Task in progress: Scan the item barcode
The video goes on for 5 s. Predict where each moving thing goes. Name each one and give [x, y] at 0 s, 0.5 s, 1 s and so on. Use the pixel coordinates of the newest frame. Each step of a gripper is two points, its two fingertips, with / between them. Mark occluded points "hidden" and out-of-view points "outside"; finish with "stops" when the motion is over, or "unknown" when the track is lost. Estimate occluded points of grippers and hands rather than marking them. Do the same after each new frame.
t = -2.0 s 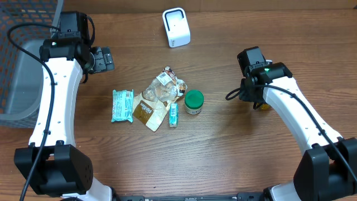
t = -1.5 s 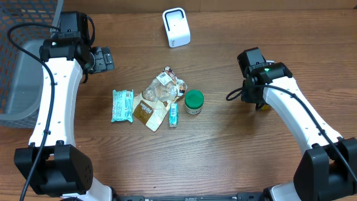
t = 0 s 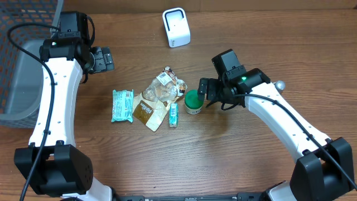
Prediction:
robot's right gripper: [201, 93]/[227, 96] [200, 86]/[226, 89] [200, 86]/[226, 89] [200, 86]/[226, 89] [200, 86]/[226, 89] [200, 86]/[226, 89] [198, 81]/[224, 84] [198, 84]/[224, 87] [194, 90]/[219, 91] [194, 88]/[217, 90] [181, 91]/[208, 89]

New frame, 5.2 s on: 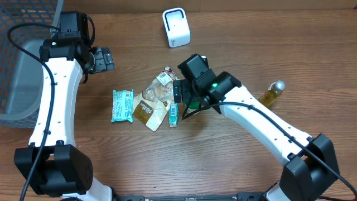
small jar with green lid: [194, 102] [194, 102] [194, 102] [194, 102] [194, 102] [194, 102] [195, 102] [200, 102] [206, 101] [211, 101] [211, 101]
robot's right gripper: [178, 92]/[206, 89] [181, 98]/[207, 94] [183, 98]/[209, 94] [185, 99]/[210, 96] [186, 99]/[209, 96] [187, 99]/[209, 96] [188, 99]/[208, 96] [200, 99]/[219, 97] [202, 99]/[226, 98] stops

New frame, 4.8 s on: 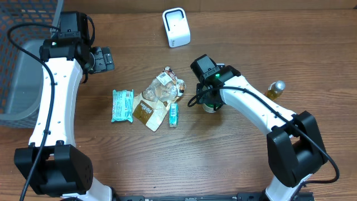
small jar with green lid: [211, 101] [211, 101] [210, 102] [210, 107] [209, 111] stops
robot's right gripper: [205, 97]/[225, 97] [199, 95]/[225, 95] [205, 97]/[221, 96] [207, 104]/[223, 105] [204, 107]/[220, 109] [196, 109]/[222, 114] [199, 107]/[225, 112] [198, 107]/[224, 110] stops

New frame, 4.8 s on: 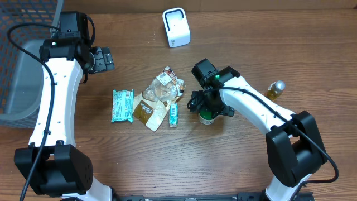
small jar with green lid: [208, 113] [208, 113] [208, 113] [208, 113] [208, 113] [208, 113] [208, 113] [216, 113] stops
robot's right gripper: [197, 109]/[223, 112] [197, 109]/[223, 112] [196, 108]/[222, 111] [196, 108]/[222, 110] [197, 108]/[221, 110] [198, 109]/[222, 111] [201, 110]/[223, 112] [209, 110]/[229, 113] [211, 111]/[229, 113] [210, 112]/[226, 116] [208, 111]/[229, 116]

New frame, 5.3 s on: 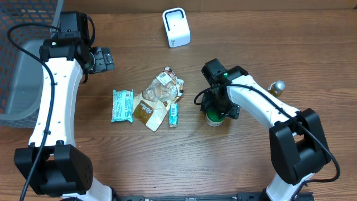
small jar with green lid: [215, 114] [216, 115] [217, 116] [218, 116] [218, 116] [218, 116] [215, 120] [209, 125] [202, 129] [195, 134] [191, 135]
robot's right gripper: [208, 111]/[228, 115] [212, 113]/[227, 116] [211, 116]/[229, 118] [210, 115]/[229, 117] [211, 117]/[228, 119] [210, 117]/[229, 119] [210, 118]/[226, 120] [198, 130]/[213, 134] [190, 136]/[205, 143] [183, 135]/[196, 145] [181, 133]/[194, 146]

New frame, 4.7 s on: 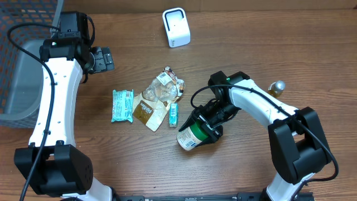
small jar with green lid: [192, 136] [191, 135] [190, 135] [189, 135] [190, 134] [195, 131] [201, 122] [201, 112] [196, 91] [188, 62] [180, 33]
robot's right gripper: [182, 134]/[195, 146] [180, 133]/[192, 146] [180, 133]/[192, 146] [179, 133]/[191, 147] [179, 132]/[191, 146] [185, 129]/[198, 140] [194, 119]/[208, 127] [195, 107]/[209, 114] [197, 99]/[213, 101] [187, 55]/[204, 54] [174, 31]/[189, 30]

